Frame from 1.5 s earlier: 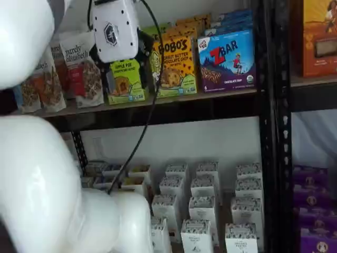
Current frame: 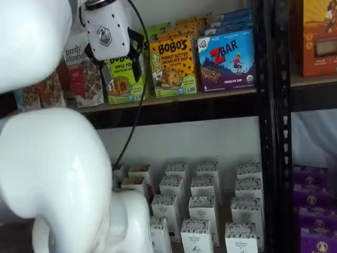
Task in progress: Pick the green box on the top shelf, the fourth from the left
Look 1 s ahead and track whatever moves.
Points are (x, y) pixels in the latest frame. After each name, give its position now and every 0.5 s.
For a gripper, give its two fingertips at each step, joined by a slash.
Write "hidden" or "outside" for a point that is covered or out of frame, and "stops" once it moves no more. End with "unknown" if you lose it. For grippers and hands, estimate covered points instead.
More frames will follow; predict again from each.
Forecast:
robot gripper: (105, 85)/(137, 81) (106, 84)/(136, 80) (112, 81)/(140, 76)

